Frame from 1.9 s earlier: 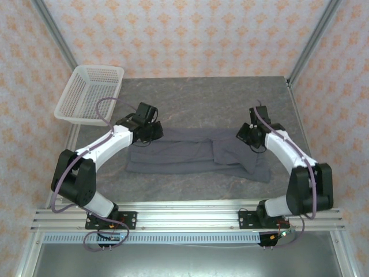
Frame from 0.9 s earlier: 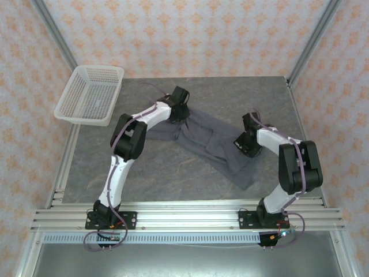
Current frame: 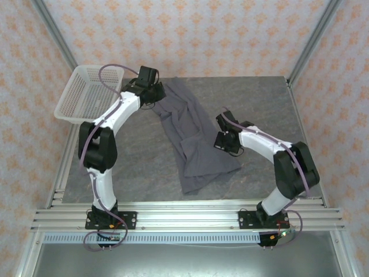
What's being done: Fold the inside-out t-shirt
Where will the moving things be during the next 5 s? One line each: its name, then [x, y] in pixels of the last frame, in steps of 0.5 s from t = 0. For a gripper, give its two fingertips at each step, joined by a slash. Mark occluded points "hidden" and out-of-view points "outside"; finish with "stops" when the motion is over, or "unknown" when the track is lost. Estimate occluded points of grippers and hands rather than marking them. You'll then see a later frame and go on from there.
dark grey t-shirt: [193, 138] [193, 139] [188, 138] stops
robot's left gripper: [160, 94]/[160, 94] [159, 99]/[159, 99] [167, 91]/[167, 91] [162, 93]/[170, 90] [137, 137]/[149, 131] [144, 186]/[156, 177] [148, 187]/[157, 180] [149, 187]/[156, 182] [159, 178]/[165, 173] [162, 179]/[162, 179] [162, 175]/[162, 175]
robot's right gripper: [223, 147]/[223, 147] [221, 160]/[221, 160] [204, 167]/[204, 167] [204, 156]/[211, 158] [213, 175]/[223, 178] [208, 173]/[215, 176] [206, 171]/[215, 175] [206, 172]/[214, 176] [206, 172]/[215, 176] [211, 175]/[214, 175] [212, 175]/[212, 175]

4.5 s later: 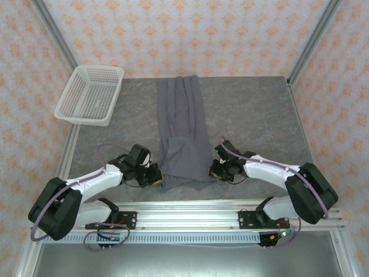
dark grey t-shirt: [185, 136] [186, 137] [186, 132] [187, 123] [187, 113] [188, 106] [189, 107] [192, 121] [194, 147] stops
robot's left gripper: [162, 179]/[162, 179] [162, 175]/[162, 175] [161, 160]/[161, 160] [163, 93]/[163, 93] [160, 87]/[160, 87] [146, 99]/[154, 92] [165, 123]/[173, 118] [173, 137]/[173, 137] [157, 137]/[169, 132] [158, 128]/[170, 123] [163, 126]/[172, 122]
robot's right gripper: [211, 175]/[214, 176] [212, 175]/[212, 175] [214, 160]/[214, 160] [211, 98]/[211, 98] [201, 81]/[202, 81] [214, 98]/[223, 103] [208, 118]/[211, 120] [215, 139]/[215, 139] [224, 139]/[237, 146] [213, 121]/[222, 124] [206, 120]/[213, 123]

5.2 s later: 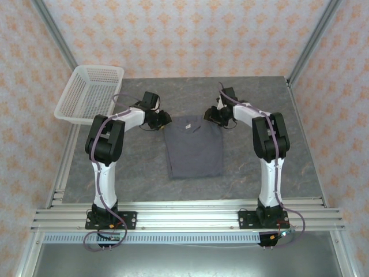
dark grey t-shirt: [194, 147] [195, 147] [195, 138] [193, 127] [192, 141] [195, 137] [195, 140] [195, 140] [199, 139] [210, 137] [221, 134]
robot's left gripper: [166, 125]/[170, 122] [176, 121]/[176, 121] [177, 86]/[177, 86] [168, 95]/[168, 95] [163, 145]/[163, 145] [169, 124]/[170, 124] [161, 125]/[168, 122] [176, 133]/[180, 132] [165, 133]/[175, 130] [166, 143]/[178, 137] [203, 137]/[213, 132]
robot's right gripper: [205, 119]/[211, 122] [207, 121]/[207, 121] [210, 84]/[210, 84] [217, 97]/[217, 97] [217, 142]/[217, 142] [218, 127]/[218, 128] [216, 123]/[226, 128] [212, 133]/[218, 135] [220, 130]/[229, 135] [233, 139]/[241, 149] [238, 144]/[246, 158]

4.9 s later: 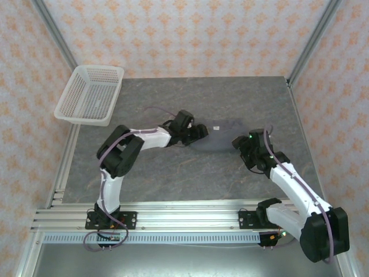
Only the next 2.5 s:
dark grey t-shirt: [219, 136] [230, 129] [241, 121] [250, 113] [255, 102] [260, 91]
robot's left gripper: [196, 138]/[206, 133] [218, 131]/[231, 127] [177, 104]/[195, 99] [166, 118]/[184, 113] [157, 118]/[175, 112] [122, 123]/[143, 116]
robot's right gripper: [236, 143]/[244, 156] [241, 138]/[243, 154] [243, 128]/[242, 143] [251, 108]/[250, 118] [260, 93]/[260, 102] [261, 93]/[264, 106]

